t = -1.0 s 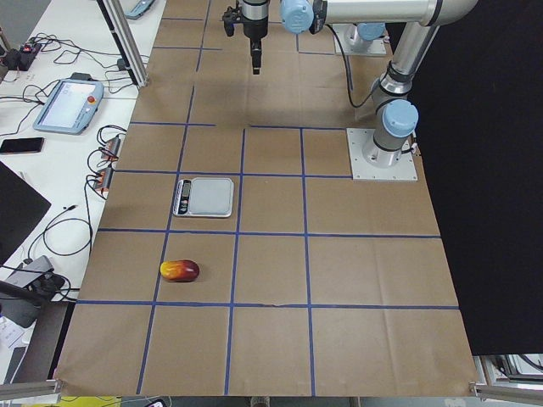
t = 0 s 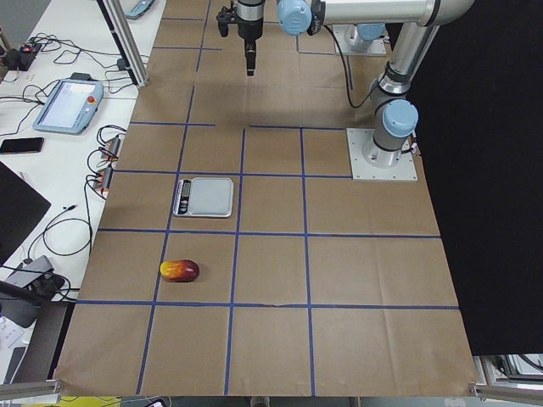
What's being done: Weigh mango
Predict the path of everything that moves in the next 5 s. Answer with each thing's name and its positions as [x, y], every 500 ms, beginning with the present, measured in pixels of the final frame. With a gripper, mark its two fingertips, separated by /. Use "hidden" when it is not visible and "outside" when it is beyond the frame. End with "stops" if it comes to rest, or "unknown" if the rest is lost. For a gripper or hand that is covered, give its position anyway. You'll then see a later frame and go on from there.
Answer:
red-yellow mango: [180, 270] [180, 270] [180, 270] [180, 270] [180, 270] [183, 269] [184, 268] [184, 248] [185, 226] [193, 212] [203, 200]
black robot gripper: [250, 75]/[251, 69] [215, 138]/[217, 129] [180, 201]/[182, 189] [159, 250]/[161, 236] [159, 277]/[162, 260] [167, 289]/[170, 269] [171, 292]/[174, 271] [170, 268]/[173, 249] [169, 241]/[172, 225] [179, 224]/[182, 210] [192, 210]/[194, 196]

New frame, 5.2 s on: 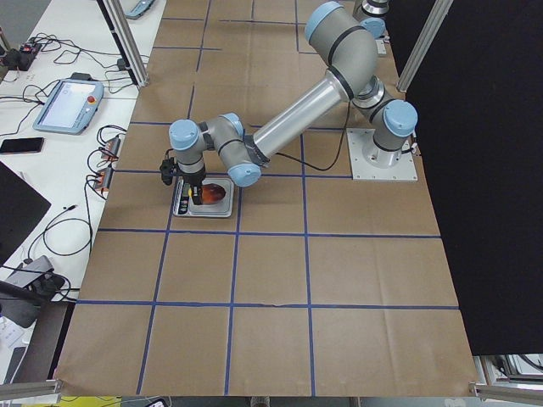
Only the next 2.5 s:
black robot gripper: [198, 203]/[199, 190] [201, 195]/[202, 182] [204, 182]/[204, 170] [220, 129]/[221, 119] [239, 95]/[239, 87] [251, 76]/[252, 69]

